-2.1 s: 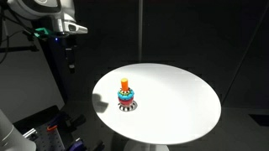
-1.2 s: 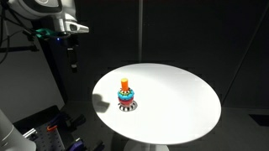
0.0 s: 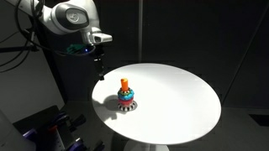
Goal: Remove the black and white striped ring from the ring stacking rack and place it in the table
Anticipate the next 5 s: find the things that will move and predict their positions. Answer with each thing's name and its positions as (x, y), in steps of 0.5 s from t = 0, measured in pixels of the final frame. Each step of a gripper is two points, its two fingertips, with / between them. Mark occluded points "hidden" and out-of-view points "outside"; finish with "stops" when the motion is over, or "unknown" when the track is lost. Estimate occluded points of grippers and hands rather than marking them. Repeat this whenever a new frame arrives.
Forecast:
black and white striped ring: (125, 90) (125, 90) (125, 90) (125, 90) (125, 90) (125, 90) (126, 90) (127, 90) (129, 90) (131, 90) (131, 90)
colorful ring stacking rack: (126, 96) (126, 96) (126, 96) (126, 96) (126, 96) (126, 96) (126, 96) (127, 96) (129, 96) (131, 96) (131, 96)
gripper: (102, 80)/(102, 76) (109, 81)/(108, 75) (108, 82)/(108, 76) (112, 85)/(112, 79) (117, 90)/(117, 82) (121, 94)/(120, 86) (123, 95)/(122, 87) (124, 95)/(123, 87) (125, 94)/(124, 89) (126, 87)/(126, 87) (127, 86)/(127, 83)

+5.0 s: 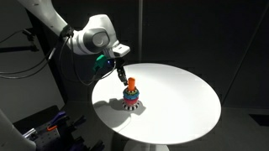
gripper: (127, 86)/(127, 83) (126, 88)/(125, 82) (126, 92)/(125, 85) (127, 95)/(126, 87) (128, 96)/(128, 88) (129, 96)/(130, 88) (130, 97)/(131, 88) stops

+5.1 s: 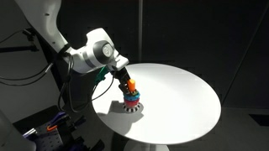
black and white striped ring: (132, 92) (130, 92) (130, 92) (130, 92) (129, 92) (129, 92) (129, 92) (130, 91) (130, 89) (131, 82) (132, 80)
gripper: (132, 96)/(133, 89) (130, 97)/(131, 88) (129, 96)/(130, 87) (128, 96)/(130, 86) (128, 95)/(129, 86) (128, 95)/(129, 86) (128, 95)/(129, 87) (129, 95)/(130, 88) (129, 93)/(130, 87) (130, 87)/(131, 81) (130, 80)/(130, 74)

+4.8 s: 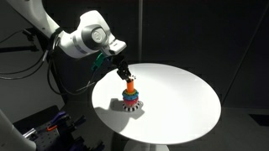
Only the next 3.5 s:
black and white striped ring: (131, 78) (134, 84) (137, 90) (137, 100) (136, 110) (135, 116) (133, 121) (131, 126)
gripper: (130, 83)/(130, 76) (130, 80)/(131, 74) (135, 90)/(137, 83) (134, 106)/(137, 98) (133, 118)/(136, 109) (131, 119)/(135, 108) (129, 117)/(133, 106) (125, 113)/(126, 103)

